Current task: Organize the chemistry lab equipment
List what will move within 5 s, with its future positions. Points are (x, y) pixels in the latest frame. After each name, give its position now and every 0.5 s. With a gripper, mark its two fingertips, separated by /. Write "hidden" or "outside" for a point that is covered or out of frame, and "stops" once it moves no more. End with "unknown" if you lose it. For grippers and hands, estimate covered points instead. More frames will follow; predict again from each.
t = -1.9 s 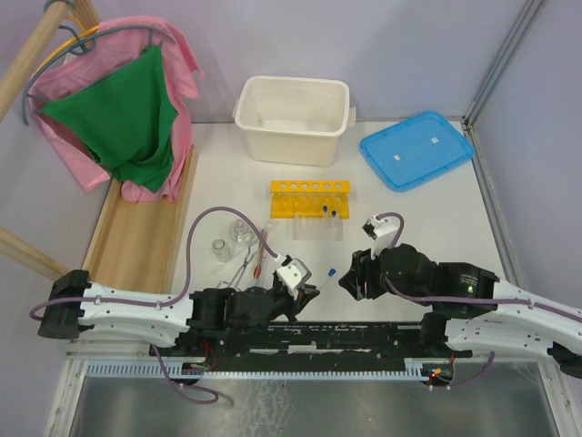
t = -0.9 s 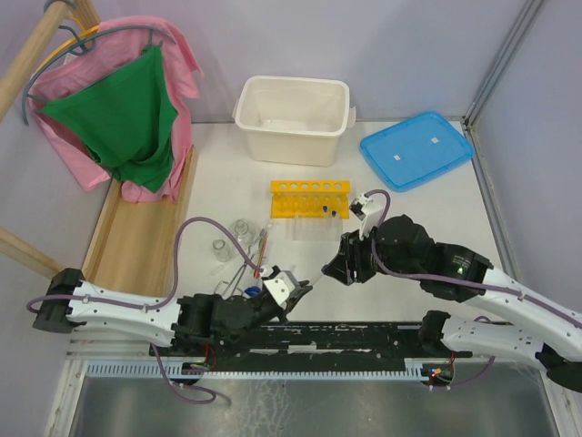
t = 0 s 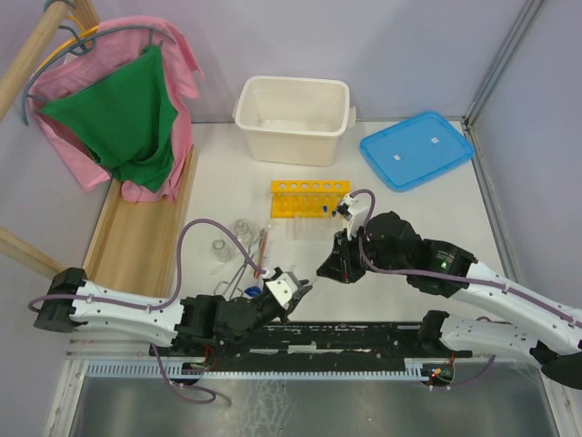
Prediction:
blue-capped test tube: (315, 280) hidden hidden hidden hidden hidden (320, 218) stops
robot's left gripper: (309, 281)/(311, 284) (273, 247)/(293, 257) (271, 235)/(286, 240) (275, 239)/(288, 244) (277, 246)/(288, 250) (278, 249)/(289, 253) (277, 250)/(288, 255) (277, 251)/(288, 256) (278, 251)/(289, 256) (290, 251)/(300, 255) (296, 255)/(303, 257)
robot's right gripper: (319, 270)/(319, 270) (329, 234)/(331, 234) (324, 203)/(325, 203) (319, 201)/(321, 201) (323, 203)/(324, 202) (323, 204)/(324, 204) (321, 209)/(322, 209) (318, 211)/(324, 209) (318, 249)/(322, 246) (299, 282)/(299, 282) (292, 298)/(292, 298)

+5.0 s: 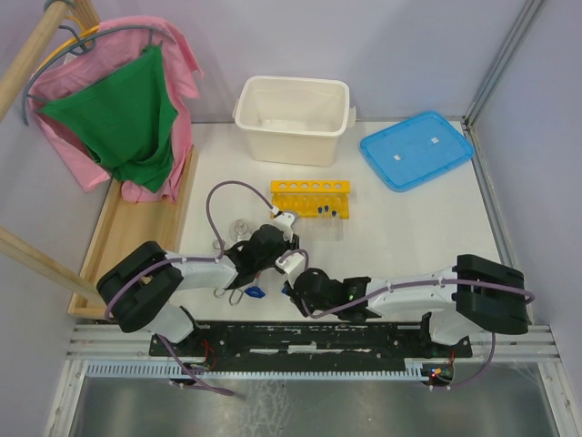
robot's left gripper: (296, 255)/(304, 258) (300, 258)/(307, 261) (302, 257)/(308, 260) (302, 256)/(308, 259) (304, 256)/(309, 259) (305, 257)/(310, 260) (306, 257)/(311, 260) (308, 258)/(313, 260) (309, 260)/(312, 262) (306, 266)/(309, 267) (309, 260)/(312, 261)
robot's right gripper: (291, 298)/(291, 298) (283, 299)/(283, 299) (277, 296)/(277, 296) (273, 293)/(273, 293) (295, 287)/(295, 287) (308, 291)/(308, 291) (281, 296)/(281, 296) (278, 291)/(278, 291) (297, 286)/(297, 286) (304, 286)/(304, 286) (288, 291)/(288, 291)

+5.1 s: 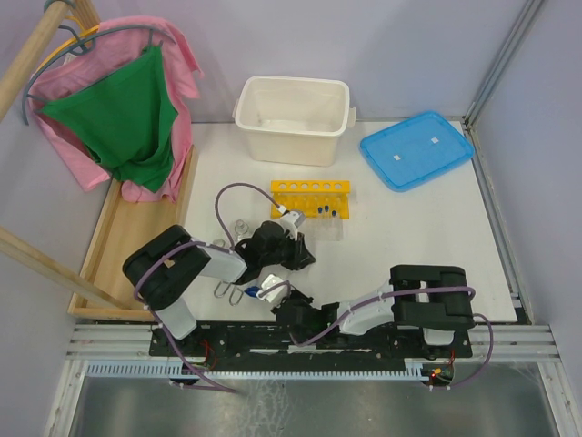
robot's left gripper: (311, 258)/(314, 259) (313, 251)/(316, 253) (310, 254)/(312, 254) (304, 261)/(306, 261) (298, 271)/(300, 272) (284, 271)/(289, 273) (283, 267)/(289, 269) (290, 269)/(295, 272) (291, 271)/(296, 274) (295, 274)/(299, 278) (297, 276)/(301, 279)
robot's right gripper: (284, 291)/(284, 291) (280, 286)/(280, 286) (299, 280)/(299, 280) (311, 275)/(311, 275) (316, 269)/(316, 269) (319, 265)/(320, 265) (332, 260)/(345, 256) (337, 267)/(351, 262) (343, 269)/(356, 266) stops

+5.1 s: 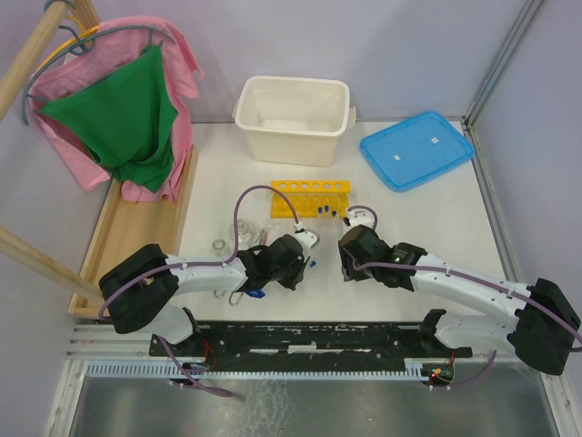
blue-capped test tube: (304, 272) (303, 271) (302, 269) (302, 269) (302, 269) (303, 268) (311, 259) hidden hidden hidden (310, 218)
robot's left gripper: (300, 277)/(301, 277) (296, 282)/(297, 282) (298, 275)/(299, 276) (298, 275)/(298, 275) (299, 276)/(299, 276) (298, 275)/(298, 276) (281, 266)/(291, 274) (262, 219)/(272, 221) (259, 212)/(267, 213) stops
robot's right gripper: (343, 270)/(356, 267) (334, 266)/(346, 263) (317, 266)/(325, 263) (310, 264)/(317, 261) (308, 261)/(314, 259) (307, 261)/(309, 260) (318, 252)/(318, 251) (319, 213)/(320, 212) (317, 199)/(317, 198) (316, 204)/(317, 204) (314, 207)/(315, 206)

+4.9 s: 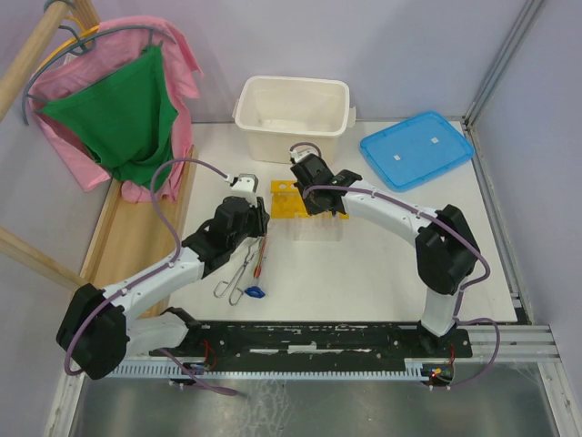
blue-capped test tube: (320, 218) (320, 218) (320, 218) (320, 218) (320, 218) (320, 218) (320, 218) (320, 218) (319, 216) (317, 209) (314, 197)
blue-capped test tube: (310, 218) (310, 218) (310, 218) (310, 218) (310, 218) (310, 218) (310, 218) (310, 218) (309, 217) (308, 210) (305, 198)
blue-capped test tube: (326, 218) (326, 218) (326, 218) (326, 218) (326, 218) (326, 218) (326, 218) (325, 217) (325, 215) (323, 208) (321, 196)
blue-capped test tube: (333, 221) (333, 221) (333, 221) (333, 221) (333, 221) (333, 221) (333, 221) (333, 221) (332, 219) (331, 212) (328, 200)
clear test tube rack: (317, 228) (317, 228) (317, 228) (317, 228) (317, 228) (317, 228) (317, 228) (317, 227) (317, 225) (316, 218) (313, 206)
yellow test tube rack: (310, 199) (310, 199) (310, 199) (310, 199) (310, 199) (310, 199) (310, 199) (310, 199) (310, 197) (311, 190) (312, 179)
robot's left gripper: (259, 215)/(268, 216) (260, 216)/(270, 218) (259, 220)/(273, 222) (266, 225)/(270, 225) (273, 230)/(274, 230) (280, 232)/(281, 232) (298, 248)/(299, 248) (299, 250)/(300, 251) (301, 249)/(302, 249) (302, 240)/(304, 240) (289, 219)/(291, 219)
robot's right gripper: (315, 206)/(315, 206) (311, 210)/(315, 208) (320, 201)/(327, 198) (356, 233)/(356, 233) (360, 232)/(360, 232) (345, 241)/(345, 241) (344, 244)/(344, 244) (348, 239)/(348, 239) (336, 241)/(336, 241) (332, 232)/(332, 232) (327, 222)/(327, 222)

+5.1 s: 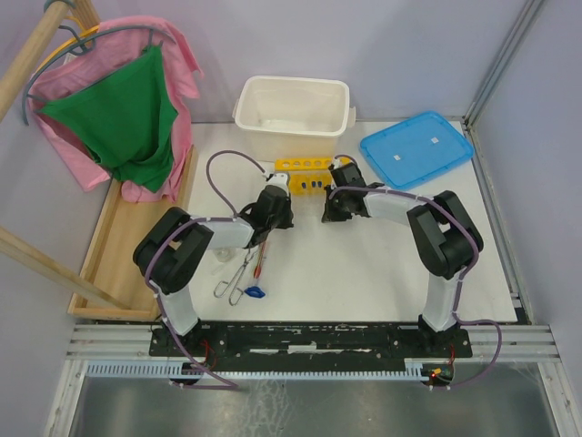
blue-capped test tube: (314, 194) (315, 193) (315, 193) (315, 193) (315, 193) (315, 194) (317, 200) (320, 209) (321, 214) stops
blue-capped test tube: (305, 195) (305, 194) (305, 194) (305, 194) (305, 194) (306, 196) (308, 202) (311, 214) (312, 219) stops
blue-capped test tube: (320, 193) (321, 192) (321, 192) (321, 192) (321, 192) (321, 193) (322, 198) (323, 206) stops
blue-capped test tube: (327, 197) (328, 196) (328, 196) (328, 196) (328, 196) (328, 196) (329, 199) (330, 207) stops
clear test tube rack: (312, 202) (313, 201) (313, 201) (313, 201) (313, 201) (313, 203) (316, 209) (319, 219) (320, 224) stops
yellow test tube rack: (312, 176) (313, 176) (313, 176) (313, 176) (313, 176) (313, 177) (313, 181) (312, 187) stops
white plastic bin: (293, 119) (293, 119) (293, 119) (293, 119) (293, 119) (289, 122) (283, 125) (283, 120) (290, 109) (309, 93) (376, 85)
robot's left gripper: (290, 215)/(292, 215) (290, 210)/(293, 211) (265, 199)/(272, 200) (247, 209)/(256, 209) (244, 212)/(253, 212) (243, 214)/(252, 214) (242, 218)/(251, 218) (242, 218)/(252, 219) (242, 222)/(251, 222) (238, 225)/(246, 225) (235, 229)/(242, 229)
robot's right gripper: (325, 219)/(325, 219) (327, 221)/(328, 221) (333, 174)/(350, 173) (352, 114)/(376, 117) (347, 101)/(367, 104) (330, 122)/(348, 123) (335, 124)/(336, 124) (337, 122)/(339, 122) (348, 120)/(350, 121) (364, 100)/(367, 101) (457, 106)/(460, 107)

